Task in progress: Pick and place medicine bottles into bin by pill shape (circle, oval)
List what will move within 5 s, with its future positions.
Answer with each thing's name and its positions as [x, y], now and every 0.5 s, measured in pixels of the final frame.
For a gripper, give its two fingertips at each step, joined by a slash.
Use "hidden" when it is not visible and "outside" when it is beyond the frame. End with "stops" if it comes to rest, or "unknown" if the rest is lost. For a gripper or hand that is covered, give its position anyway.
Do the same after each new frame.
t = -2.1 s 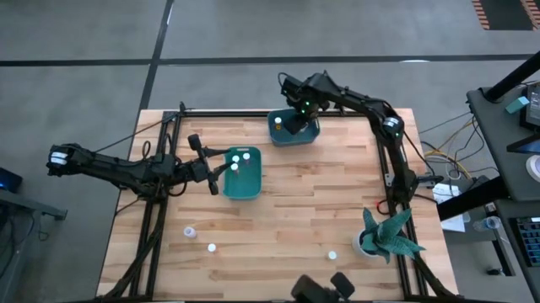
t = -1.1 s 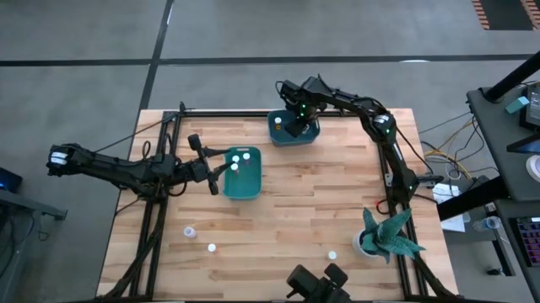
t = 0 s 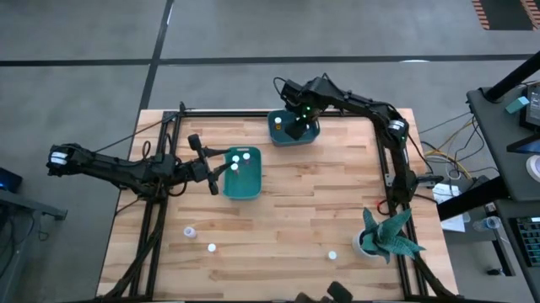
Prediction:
robot's left gripper: [231, 151]/[234, 160] [231, 151]/[234, 160] [232, 154]/[235, 163] [237, 173]/[239, 182] [245, 189]/[246, 198] [250, 204]/[252, 212] [236, 216]/[241, 224] [201, 235]/[207, 241] [188, 227]/[196, 232] [179, 227]/[190, 235] [183, 230]/[194, 237]
robot's right gripper: [300, 130]/[305, 124] [297, 153]/[302, 146] [295, 179]/[298, 170] [293, 185]/[293, 176] [293, 188]/[292, 179] [305, 186]/[304, 176] [317, 184]/[315, 174] stops

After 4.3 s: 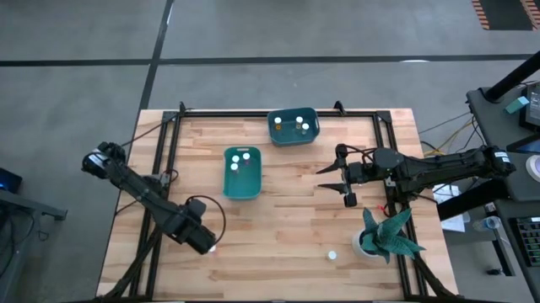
robot's left gripper: [183, 227]/[194, 234] [183, 231]/[194, 238] [184, 230]/[194, 236] [186, 231]/[191, 235] [192, 228]/[198, 231] [214, 212]/[219, 216] [230, 194]/[235, 198] [242, 177]/[245, 183] [247, 166]/[250, 172] stops

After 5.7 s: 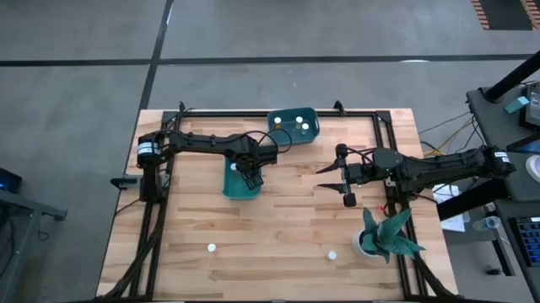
robot's left gripper: [245, 166]/[248, 172] [244, 166]/[248, 173] [246, 163]/[250, 171] [253, 168]/[256, 177] [263, 198]/[262, 209] [267, 204]/[266, 216] [266, 202]/[265, 214] [265, 196]/[264, 207] [251, 188]/[250, 199] [243, 185]/[243, 196] [243, 185]/[243, 196]
robot's right gripper: [318, 184]/[316, 173] [318, 184]/[316, 174] [318, 184]/[316, 174] [317, 182]/[316, 173] [321, 190]/[319, 182] [318, 212]/[315, 204] [319, 231]/[320, 223] [337, 236]/[342, 229] [327, 246]/[336, 242] [327, 250]/[333, 242] [331, 258]/[329, 247]

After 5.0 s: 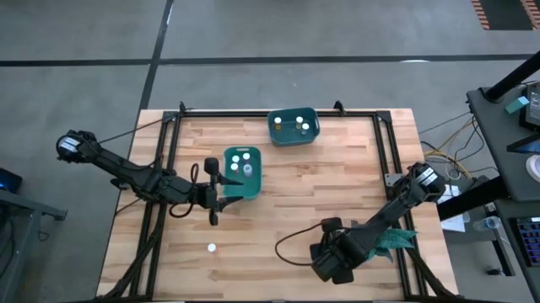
robot's right gripper: [331, 258]/[329, 247] [334, 264]/[332, 253] [333, 264]/[331, 253] [334, 262]/[332, 253] [330, 260]/[329, 254] [310, 224]/[309, 218] [294, 165]/[296, 160] [288, 134]/[289, 129] [288, 124]/[290, 120] stops

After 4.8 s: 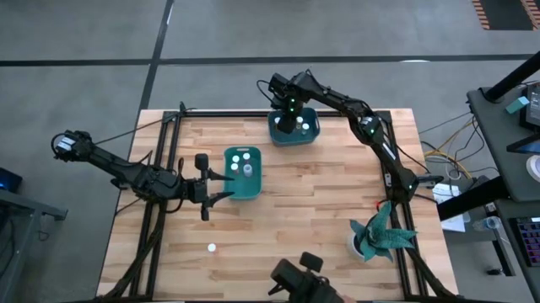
robot's left gripper: [234, 180]/[234, 191] [234, 180]/[234, 191] [234, 180]/[234, 191] [234, 180]/[234, 191] [234, 180]/[234, 191] [234, 180]/[234, 191] [234, 180]/[234, 191] [235, 179]/[235, 191] [246, 184]/[247, 195] [264, 189]/[266, 202] [276, 189]/[279, 202]
robot's right gripper: [289, 122]/[290, 118] [289, 121]/[291, 117] [289, 121]/[291, 117] [289, 123]/[291, 119] [287, 122]/[290, 116] [285, 124]/[288, 118] [274, 154]/[276, 145] [276, 184]/[276, 173] [301, 190]/[301, 180] [318, 189]/[317, 178] [330, 188]/[329, 177]

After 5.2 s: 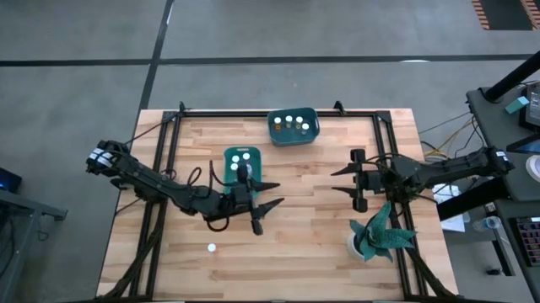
robot's left gripper: [280, 186]/[283, 198] [275, 189]/[280, 198] [244, 217]/[250, 224] [216, 243]/[223, 248] [213, 241]/[221, 245] [209, 245]/[218, 250] [207, 246]/[220, 253] [206, 249]/[217, 256] [207, 249]/[216, 255] [210, 250]/[213, 253] [233, 243]/[236, 246]
robot's right gripper: [332, 187]/[331, 176] [332, 181]/[332, 170] [332, 180]/[333, 169] [332, 180]/[332, 169] [332, 178]/[332, 167] stops

